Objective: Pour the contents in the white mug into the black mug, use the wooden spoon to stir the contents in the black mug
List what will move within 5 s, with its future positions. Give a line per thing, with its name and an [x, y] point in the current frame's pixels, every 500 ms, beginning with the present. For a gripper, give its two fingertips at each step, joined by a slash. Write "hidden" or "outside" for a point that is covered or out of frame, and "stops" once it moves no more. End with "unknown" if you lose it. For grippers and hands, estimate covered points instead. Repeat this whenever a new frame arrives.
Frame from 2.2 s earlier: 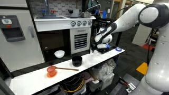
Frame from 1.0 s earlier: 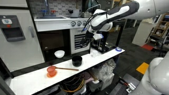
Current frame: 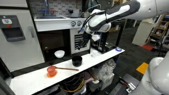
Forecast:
gripper: [83, 47]/[79, 49] [80, 44]/[78, 47] [75, 46]/[75, 49] [72, 49]/[72, 53] [70, 51]/[70, 57] [72, 55]/[71, 61] [71, 58]/[71, 64] [71, 58]/[70, 64] [71, 58]/[70, 64] [71, 59]/[70, 65] [68, 62]/[66, 68]

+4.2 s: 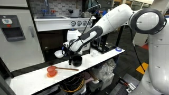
gripper: [71, 58]/[70, 64] [70, 60]/[69, 65] [67, 63]/[65, 70] [66, 64]/[63, 70] [67, 64]/[64, 70] [66, 65]/[64, 71] [66, 65]/[64, 71] [66, 65]/[64, 71] [66, 65]/[64, 71] [66, 65]/[65, 71] [66, 67]/[65, 71]

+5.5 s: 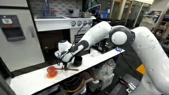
wooden spoon: [64, 69] [63, 68] [62, 65] [62, 61] [63, 59] [66, 58] [69, 54] [72, 51] [73, 48] [75, 47] [77, 46]
gripper: [66, 69]/[65, 70] [65, 68]/[65, 69] [64, 65]/[63, 65] [64, 60]/[63, 60] [64, 57]/[64, 58] [67, 56]/[67, 57] [71, 53]/[71, 54] [73, 49]/[73, 49] [74, 46]/[74, 46] [75, 44]/[76, 45] [77, 44]/[78, 44]

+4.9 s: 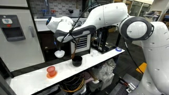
wooden spoon: [76, 46] [78, 46] [79, 48] [79, 50] [79, 51] [78, 52] [76, 51] [77, 51] stops
gripper: [77, 44]/[77, 44] [78, 45]/[79, 45] [80, 46]/[80, 46] [79, 48]/[79, 48] [79, 50]/[79, 51] [78, 51]/[79, 52] [77, 52]/[77, 52] [77, 51]/[78, 52] [80, 50]/[80, 51] [80, 50]/[81, 51] [78, 52]/[79, 53]

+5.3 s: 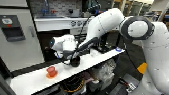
wooden spoon: [77, 52] [76, 52] [78, 51] [78, 51] [78, 52] [77, 52] [74, 52] [75, 53] [77, 53] [76, 53] [74, 53]

